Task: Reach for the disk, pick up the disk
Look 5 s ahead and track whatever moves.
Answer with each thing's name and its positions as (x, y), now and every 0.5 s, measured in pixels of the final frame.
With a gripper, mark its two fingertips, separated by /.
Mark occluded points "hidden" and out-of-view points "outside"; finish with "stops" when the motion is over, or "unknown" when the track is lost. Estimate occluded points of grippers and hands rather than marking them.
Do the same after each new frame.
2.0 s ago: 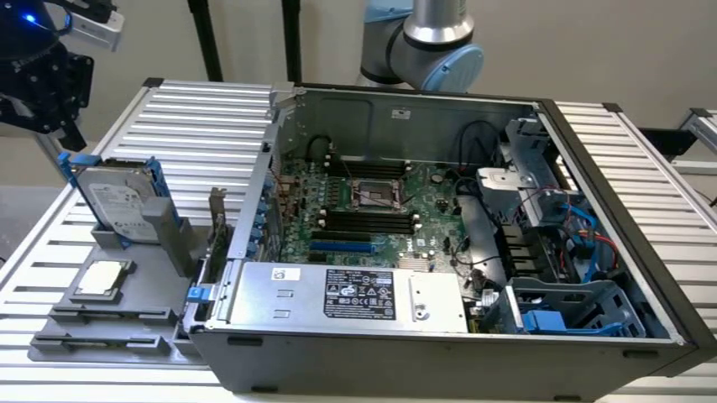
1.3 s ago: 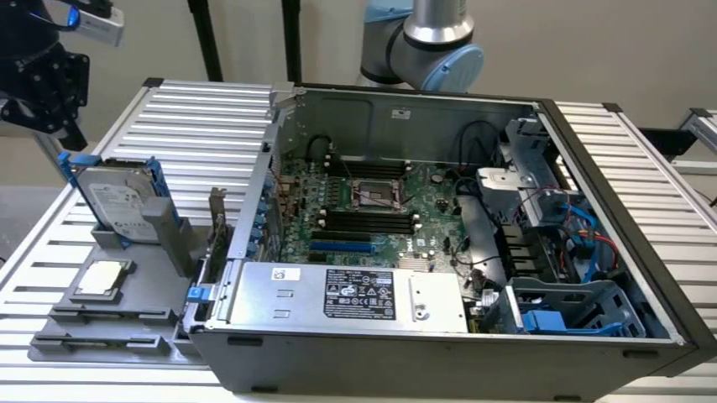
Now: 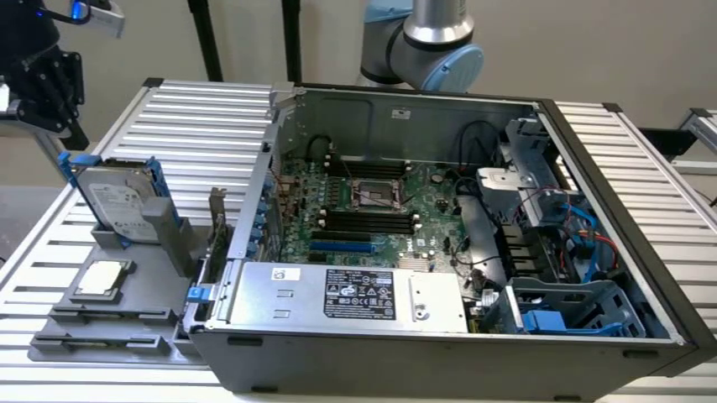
black robot gripper: (78, 150)/(82, 146) (76, 152)/(83, 144) (73, 156)/(85, 141) (69, 160)/(87, 137) (71, 163)/(89, 138) (73, 165)/(90, 140) (75, 168)/(93, 142) (76, 170)/(95, 144) (77, 173)/(96, 145) (79, 177)/(99, 149) (82, 182)/(101, 154)

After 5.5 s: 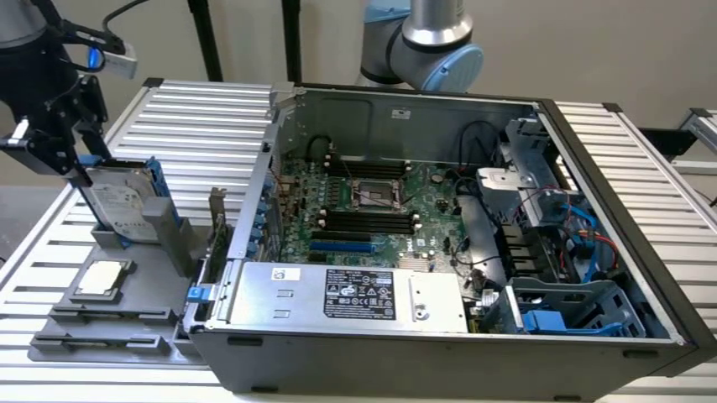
black robot gripper: (84, 187)/(104, 159) (86, 189)/(107, 162) (88, 192)/(108, 164) (88, 194)/(109, 166) (89, 194)/(109, 166) (90, 195)/(109, 167) (90, 194)/(108, 168) (93, 191)/(103, 174) stops

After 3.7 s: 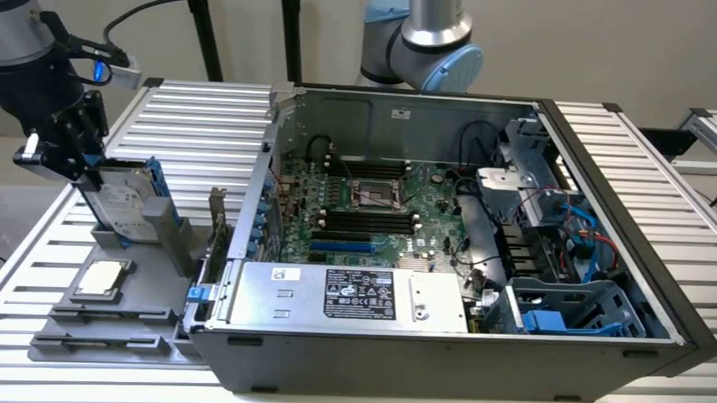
hard disk in blue caddy: (127, 201) (126, 201) (126, 201) (126, 201) (126, 201) (125, 201) (125, 201) (125, 200) (124, 199) (121, 193) (117, 183)
black robot gripper: (94, 190)/(101, 177) (94, 191)/(101, 177) (94, 191)/(100, 178) (93, 192)/(100, 178) (93, 192)/(100, 179) (93, 192)/(99, 179) (92, 192)/(99, 178) (92, 191)/(98, 178) (91, 191)/(98, 177) (87, 185)/(94, 171) (80, 174)/(88, 159)

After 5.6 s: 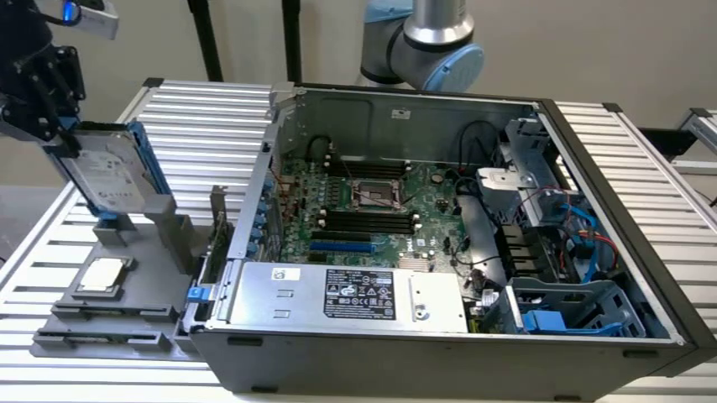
hard disk in blue caddy: (111, 169) (108, 156) (109, 141) (118, 126) (129, 110) (140, 95) (157, 84) (175, 75) (193, 66) (210, 59) (221, 65)
black robot gripper: (71, 157)/(78, 142) (65, 141)/(73, 127) (63, 125)/(71, 111) (72, 109)/(79, 94) (82, 92)/(89, 77) (93, 74)/(100, 60) (110, 61)/(116, 47) (128, 49)/(133, 35) (146, 37)/(151, 23) (163, 28)/(167, 15) (175, 36)/(179, 22)

